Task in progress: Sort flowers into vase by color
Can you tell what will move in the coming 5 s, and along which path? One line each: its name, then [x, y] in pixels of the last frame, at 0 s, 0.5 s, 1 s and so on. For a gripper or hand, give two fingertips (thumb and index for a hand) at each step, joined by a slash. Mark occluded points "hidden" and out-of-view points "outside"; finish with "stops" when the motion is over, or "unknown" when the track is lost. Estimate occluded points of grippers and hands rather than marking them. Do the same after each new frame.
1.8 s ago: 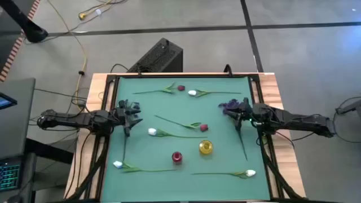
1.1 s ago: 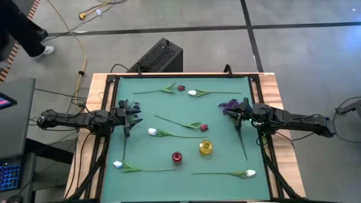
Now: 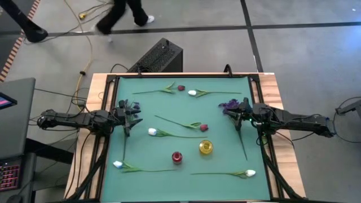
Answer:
purple flower sprig: [234, 121] [234, 121] [234, 121] [234, 121] [234, 121] [234, 121] [234, 121] [235, 121] [236, 121] [234, 120] [219, 109]
robot's left gripper: [141, 112]/[143, 119] [141, 112]/[143, 119] [141, 112]/[143, 119] [141, 112]/[143, 119] [141, 113]/[143, 120] [140, 108]/[142, 114] [140, 99]/[142, 107] [147, 100]/[150, 108] stops
robot's right gripper: [225, 113]/[227, 110] [225, 113]/[227, 110] [225, 113]/[227, 110] [225, 113]/[227, 110] [225, 113]/[227, 109] [224, 111]/[224, 109] [231, 117]/[234, 116] [236, 128]/[240, 126] [235, 129]/[243, 126] [236, 129]/[241, 127] [226, 120]/[226, 120]

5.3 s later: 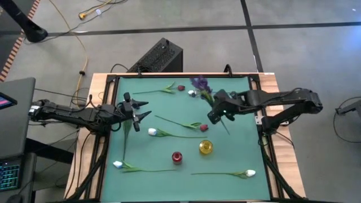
purple flower sprig: [207, 96] [191, 118] [185, 142] [182, 142] [178, 140] [174, 138] [171, 141] stops
robot's left gripper: [149, 103]/[152, 111] [149, 104]/[151, 112] [148, 106]/[151, 114] [148, 108]/[150, 115] [148, 108]/[151, 115] [148, 109]/[151, 117] [148, 99]/[151, 106] [152, 84]/[155, 90] [154, 86]/[156, 93] [154, 86]/[156, 92] [152, 90]/[154, 96]
robot's right gripper: [212, 108]/[212, 108] [188, 128]/[188, 127] [180, 150]/[180, 150] [179, 150]/[179, 149] [177, 148]/[177, 146] [180, 154]/[180, 145] [201, 134]/[202, 123] [204, 123]/[208, 115] [202, 137]/[205, 128] [204, 152]/[206, 142] [199, 168]/[201, 158]

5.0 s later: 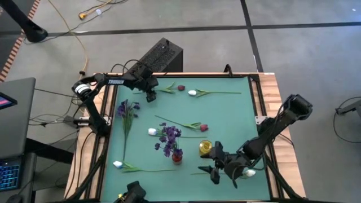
red tulip: [165, 90] [161, 86] [160, 100] [158, 113] [137, 145] [111, 183] [143, 177] [166, 175] [175, 168] [183, 159] [186, 160]
robot's left gripper: [152, 90]/[154, 96] [153, 93]/[153, 93] [164, 85]/[164, 85] [157, 115]/[157, 115] [145, 139]/[145, 139] [132, 174]/[132, 174] [155, 174]/[155, 174] [173, 168]/[173, 168] [177, 164]/[177, 164] [180, 158]/[180, 158] [181, 159]/[181, 159]
robot's right gripper: [199, 168]/[201, 158] [201, 173]/[203, 162] [197, 168]/[199, 157] [195, 158]/[197, 147] stops

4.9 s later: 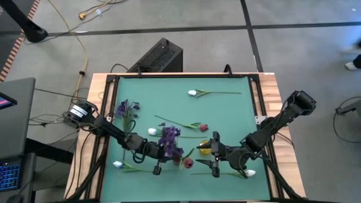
red tulip: [186, 160] [186, 159] [187, 159] [187, 158] [187, 158] [188, 157] [187, 154] [186, 152] stops
human hand: outside [324, 16]/[319, 20] [320, 41]/[316, 42] [312, 99]/[308, 98] [315, 165]/[309, 160] outside outside outside outside outside outside
robot's left gripper: [181, 158]/[181, 158] [182, 157]/[182, 157] [182, 157]/[182, 157] [182, 157]/[182, 157] [182, 158]/[182, 158] [182, 158]/[182, 158] [182, 157]/[182, 158] [180, 154]/[179, 160] [173, 155]/[171, 161] [166, 151]/[164, 156] [165, 149]/[163, 154]
robot's right gripper: [196, 161]/[197, 149] [193, 160]/[193, 147] [184, 162]/[184, 149] [183, 164]/[183, 151] [180, 165]/[180, 152] [180, 161]/[179, 154] [179, 156]/[179, 156] [179, 155]/[179, 155] [178, 154]/[178, 153] [179, 154]/[179, 153] [179, 159]/[179, 152]

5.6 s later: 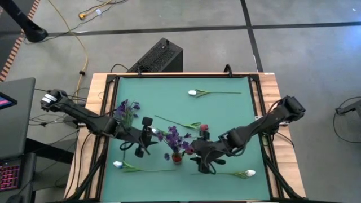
red tulip: [187, 125] [187, 125] [187, 125] [187, 123] [190, 117] [194, 113] [196, 116] [197, 119] [198, 120] [198, 119] [197, 116]
robot's left gripper: [159, 136]/[158, 141] [164, 120]/[163, 125] [169, 117]/[168, 121] [166, 120]/[166, 121] [168, 117]/[168, 117] [173, 109]/[173, 109] [175, 106]/[175, 106] [178, 106]/[178, 106] [183, 115]/[183, 117] [184, 119]/[184, 125] [181, 122]/[181, 123]
robot's right gripper: [191, 160]/[192, 150] [203, 163]/[204, 152] [204, 162]/[205, 152] [201, 158]/[202, 147] [202, 158]/[203, 148] [208, 144]/[212, 135] [212, 127]/[216, 119] [205, 119]/[208, 113] [205, 124]/[206, 117] [205, 128]/[207, 121] [205, 128]/[207, 121]

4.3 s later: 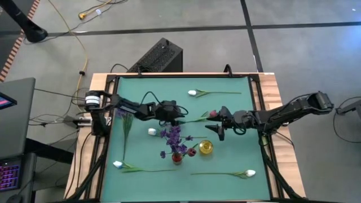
red tulip: [198, 119] [198, 119] [197, 111] [197, 106] [202, 109] [206, 111] [205, 110] [205, 107] [205, 108] [205, 109] [215, 109]
robot's left gripper: [184, 117]/[185, 122] [182, 120]/[183, 124] [180, 120]/[180, 120] [178, 111]/[178, 111] [184, 115]/[184, 115] [187, 116]/[187, 116] [187, 116]/[187, 116] [187, 114]/[187, 114] [187, 114]/[187, 114] [187, 113]/[187, 113] [180, 109]/[181, 116]
robot's right gripper: [205, 126]/[206, 119] [205, 128]/[207, 121] [205, 128]/[207, 121] [205, 136]/[205, 128] [192, 127]/[194, 119] [189, 123]/[190, 115] [189, 118]/[191, 110] [189, 115]/[191, 110] [189, 114]/[191, 109] [190, 113]/[190, 112] [196, 114]/[196, 114]

